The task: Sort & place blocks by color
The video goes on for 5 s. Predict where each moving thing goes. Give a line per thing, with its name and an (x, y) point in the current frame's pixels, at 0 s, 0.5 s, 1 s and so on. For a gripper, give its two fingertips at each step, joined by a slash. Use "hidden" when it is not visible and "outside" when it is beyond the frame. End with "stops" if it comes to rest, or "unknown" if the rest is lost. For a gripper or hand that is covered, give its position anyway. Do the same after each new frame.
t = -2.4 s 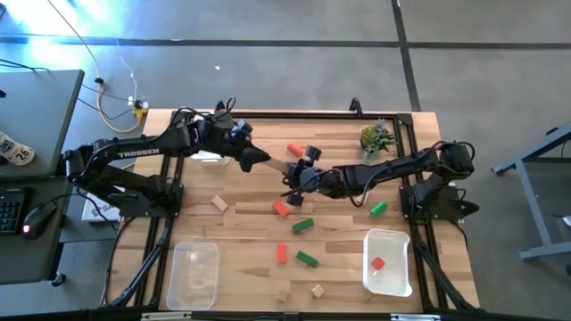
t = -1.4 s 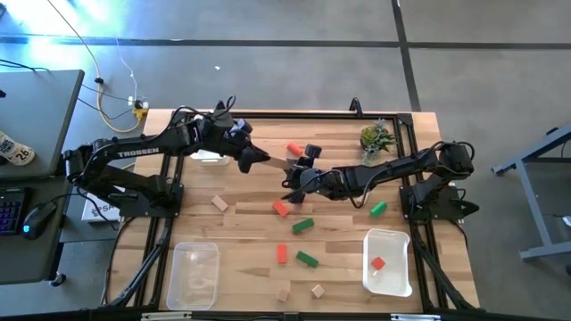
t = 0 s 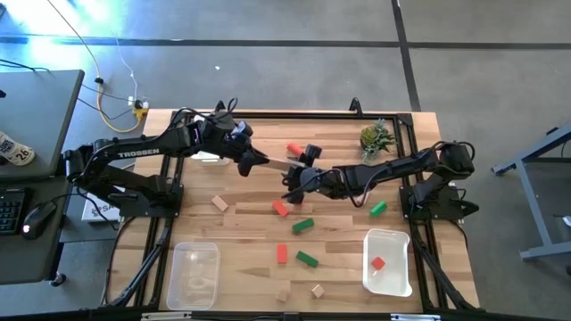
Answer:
long plain wooden block: (275, 164) (256, 177) (238, 191) (215, 217) (191, 251) (189, 264) (190, 267) (194, 264) (196, 265) stops
robot's left gripper: (268, 159)/(268, 161) (264, 166)/(264, 167) (248, 191)/(248, 192) (214, 216)/(215, 218) (188, 240)/(188, 243) (186, 257)/(187, 259) (187, 258)/(188, 263) (189, 255)/(191, 262) (203, 248)/(204, 254) (217, 232)/(219, 238) (229, 216)/(231, 222)
robot's right gripper: (282, 173)/(287, 159) (282, 180)/(287, 165) (283, 181)/(289, 167) (282, 181)/(289, 167) (281, 185)/(288, 170) (280, 189)/(286, 174) (284, 194)/(289, 179) (285, 219)/(289, 204) (299, 237)/(304, 223) (304, 246)/(308, 232) (309, 258)/(313, 244)

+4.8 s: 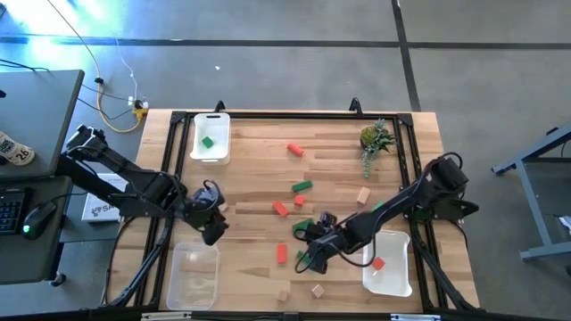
green rectangular block: (307, 259) (307, 259) (307, 258) (306, 258) (304, 248) (302, 237) (290, 229) (275, 210) (267, 184) (265, 178) (266, 177)
robot's left gripper: (226, 220)/(229, 226) (228, 217)/(231, 223) (228, 217)/(231, 223) (229, 215)/(232, 221) (229, 215)/(232, 221) (229, 214)/(232, 220) (236, 201)/(241, 208) (248, 192)/(253, 197) (255, 180)/(260, 185) (262, 179)/(267, 183) (265, 176)/(266, 178)
robot's right gripper: (307, 252)/(310, 238) (312, 264)/(315, 249) (310, 264)/(314, 250) (313, 255)/(316, 246) (315, 251)/(316, 247) (312, 249)/(313, 245) (297, 234)/(298, 230) (281, 211)/(281, 207) (273, 186)/(273, 181) (270, 179)/(271, 175) (270, 180)/(271, 176)

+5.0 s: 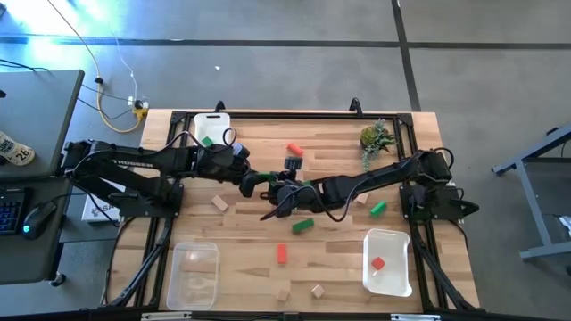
green rectangular block: (266, 177) (263, 177) (239, 158) hidden hidden hidden hidden hidden hidden hidden hidden
robot's left gripper: (265, 176)/(266, 178) (262, 177)/(263, 178) (237, 160)/(238, 161) (215, 143)/(217, 144) (209, 140)/(212, 141) (208, 139)/(212, 141) (212, 142)/(216, 144) (221, 148)/(223, 150) stops
robot's right gripper: (270, 180)/(271, 176) (269, 183)/(272, 171) (271, 168)/(277, 154) (272, 147)/(279, 135) (283, 136)/(292, 126) (284, 149)/(292, 140) (288, 152)/(297, 144) (292, 157)/(300, 149) (295, 161)/(298, 157) (299, 182)/(302, 178) (322, 200)/(325, 195)

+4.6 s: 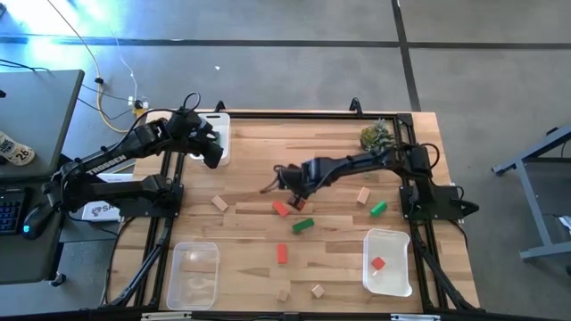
robot's left gripper: (220, 148)/(222, 150) (220, 147)/(223, 149) (220, 147)/(223, 149) (220, 147)/(223, 149) (224, 143)/(226, 145) (225, 141)/(227, 144) (239, 131)/(244, 139) (248, 150)/(251, 160) (228, 175)/(227, 186) (224, 185)/(221, 197) (223, 197)/(219, 208)
robot's right gripper: (301, 188)/(304, 183) (328, 202)/(331, 197) (351, 217)/(356, 213) (369, 239)/(375, 236) (388, 255)/(395, 254) (382, 263)/(399, 258) (377, 252)/(394, 247) (370, 242)/(387, 237) (362, 234)/(379, 227) stops

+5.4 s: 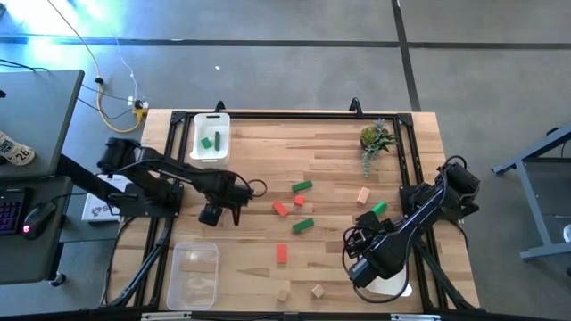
robot's left gripper: (222, 197)/(217, 207) (221, 199)/(217, 208) (219, 202)/(218, 207) (221, 204)/(219, 209) (219, 207)/(218, 213) (208, 216)/(207, 222) (195, 233)/(194, 239) (190, 254)/(189, 260) (192, 257)/(190, 264) (196, 260)/(195, 268) (193, 264)/(191, 275)
robot's right gripper: (361, 231)/(377, 224) (361, 231)/(377, 224) (360, 232)/(376, 225) (353, 228)/(369, 221) (332, 212)/(346, 202) (311, 208)/(320, 194) (304, 215)/(308, 199) (305, 226)/(305, 209) (305, 230)/(304, 214) stops

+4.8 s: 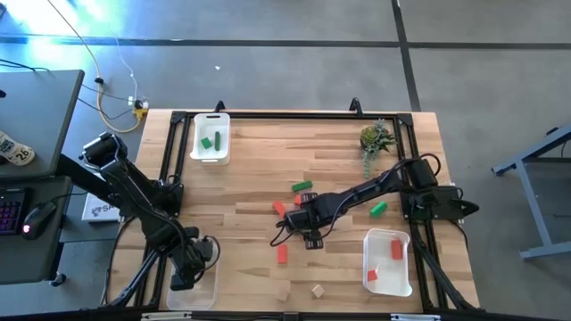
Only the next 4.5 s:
robot's left gripper: (194, 264)/(193, 272) (191, 264)/(190, 276) (191, 264)/(188, 276) (222, 224)/(221, 235) (244, 193)/(244, 205) (250, 187)/(250, 200) (252, 184)/(253, 197) (254, 180)/(255, 193) stops
robot's right gripper: (306, 232)/(305, 217) (307, 233)/(307, 218) (308, 230)/(308, 226) (305, 225)/(305, 221) (290, 213)/(290, 209) (278, 202)/(277, 197) (270, 195)/(269, 189) (263, 192)/(263, 187) stops

